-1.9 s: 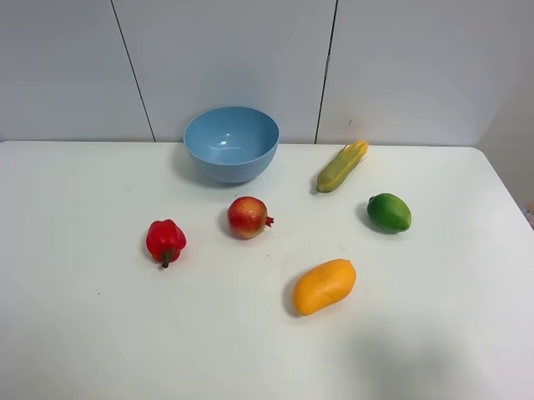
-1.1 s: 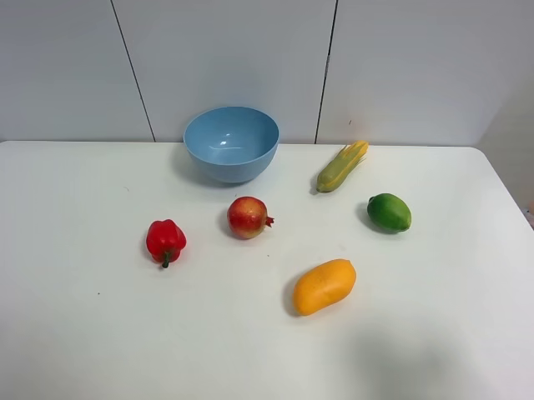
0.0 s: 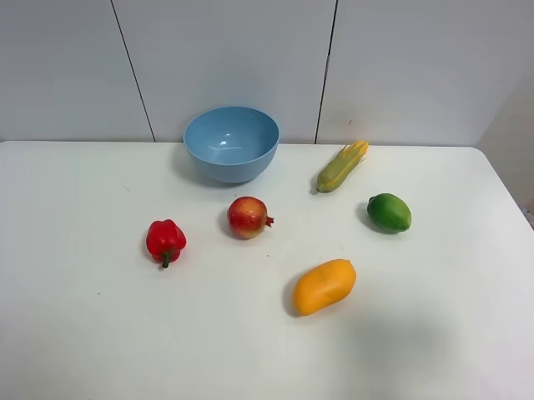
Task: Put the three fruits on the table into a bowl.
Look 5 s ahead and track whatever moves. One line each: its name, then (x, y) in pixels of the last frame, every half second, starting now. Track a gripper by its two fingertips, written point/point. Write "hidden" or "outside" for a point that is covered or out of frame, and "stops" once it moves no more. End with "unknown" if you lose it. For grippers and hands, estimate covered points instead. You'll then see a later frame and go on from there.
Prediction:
green lime: (389, 212) (389, 212) (389, 212) (389, 212) (389, 212) (355, 159) (320, 105) (285, 70) (244, 108) (232, 128) (228, 142)
black robot gripper: outside outside (439, 207)/(471, 198) (409, 213)/(436, 205) (378, 219)/(400, 212) (339, 169)/(362, 165) (300, 119)/(324, 119) (262, 87)/(285, 90) (222, 128)/(242, 130) (213, 138)/(231, 143) (214, 138)/(229, 148)

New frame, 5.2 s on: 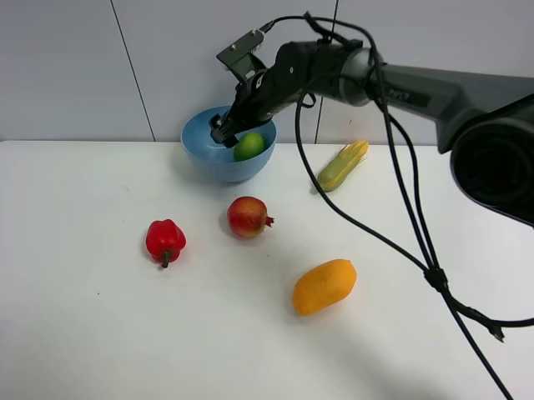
green lime: (249, 149) (226, 149) (239, 150) hidden hidden (224, 154) stops
red pomegranate: (248, 217) (248, 217) (248, 217) (248, 217) (247, 218) (247, 220) (247, 213) (248, 156) (242, 132) (240, 117) (231, 137)
black robot gripper: (214, 138)/(230, 144) (227, 165)/(246, 164) (234, 224)/(251, 220) (229, 229)/(245, 231) (224, 236)/(241, 242) (222, 244)/(238, 249) (220, 234)/(240, 233) (215, 172)/(239, 174) (211, 150)/(232, 152) (212, 134)/(231, 137) (214, 125)/(226, 134)

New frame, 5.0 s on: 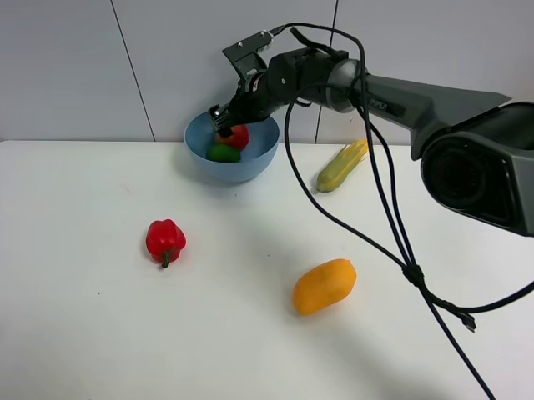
orange mango: (324, 287) (324, 287) (324, 287) (324, 287) (324, 287) (324, 287) (324, 287) (326, 290) (297, 213) (254, 97) (251, 116)
black robot gripper: (214, 125)/(226, 134) (234, 157)/(250, 144) (289, 215)/(287, 189) (343, 274)/(323, 235) (364, 307)/(335, 262) (348, 313)/(321, 268) (339, 315)/(316, 271) (338, 311)/(319, 275) (303, 233)/(289, 200) (252, 119)/(241, 87) (236, 128)/(226, 102)

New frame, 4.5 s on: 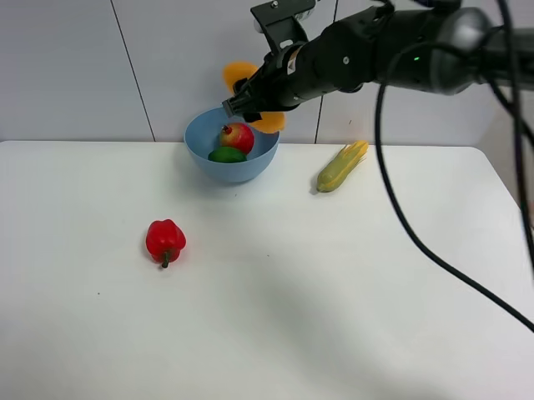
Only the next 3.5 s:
orange mango: (254, 97) (251, 115) (248, 134) (253, 148) stops
black robot gripper: (253, 118)/(241, 87) (236, 127)/(227, 101) (220, 136)/(212, 116) (252, 124)/(245, 124) outside outside outside outside

